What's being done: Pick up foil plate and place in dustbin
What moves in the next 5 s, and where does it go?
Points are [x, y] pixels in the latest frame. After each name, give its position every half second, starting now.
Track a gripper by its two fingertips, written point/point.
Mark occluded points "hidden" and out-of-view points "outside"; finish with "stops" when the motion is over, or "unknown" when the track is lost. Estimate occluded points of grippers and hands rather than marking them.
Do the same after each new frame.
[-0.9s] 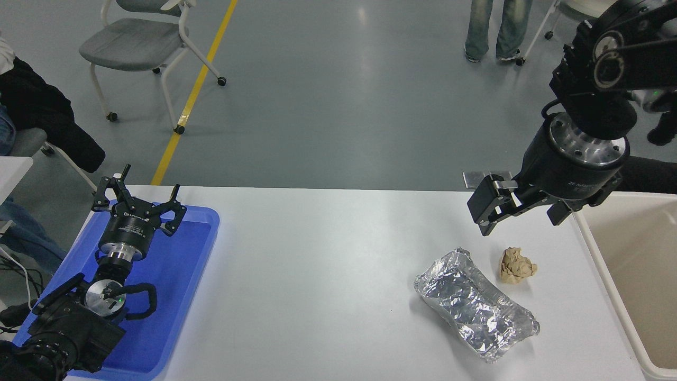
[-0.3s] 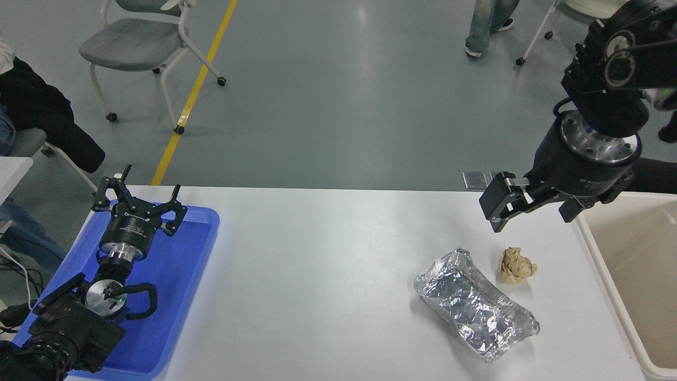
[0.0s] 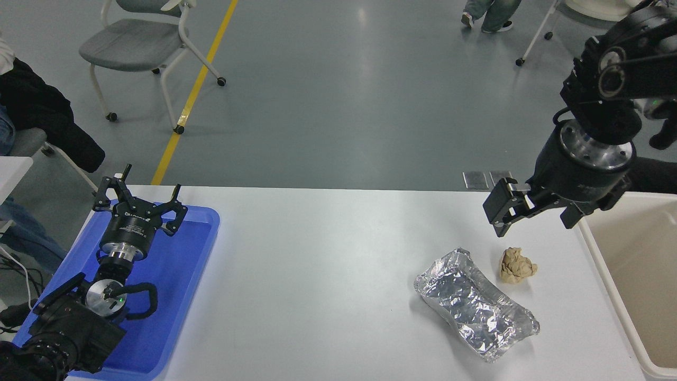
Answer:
crinkled silver foil plate: [475, 305] [475, 305] [475, 305] [475, 305] [475, 305] [468, 302] [477, 273] [502, 216] [525, 192] [625, 171] [673, 156]
robot's right gripper: [505, 229]/[568, 221] [508, 255]/[562, 249] [495, 287]/[540, 286] [490, 296]/[532, 299] [486, 297]/[511, 299] [488, 299]/[488, 299] [498, 268]/[498, 268] [529, 208]/[529, 208] [550, 179]/[550, 179] [643, 166]/[643, 166] outside

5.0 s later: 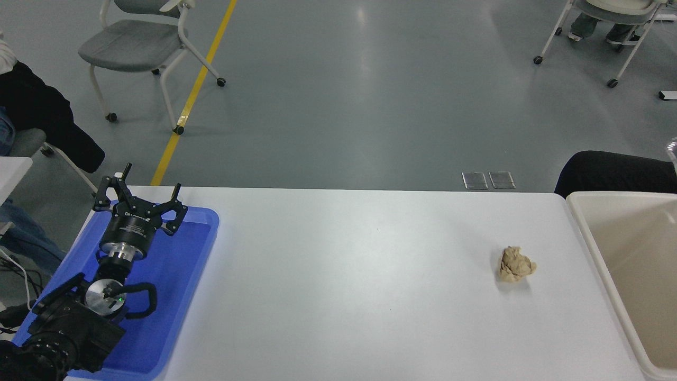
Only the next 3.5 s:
crinkled silver foil plate: [676, 155] [673, 238] [660, 271] hidden hidden hidden hidden hidden
robot's right gripper: outside outside outside [661, 264]/outside [595, 221]/[646, 230] [544, 213]/[596, 210] [497, 254]/[553, 245] [462, 267]/[520, 257]

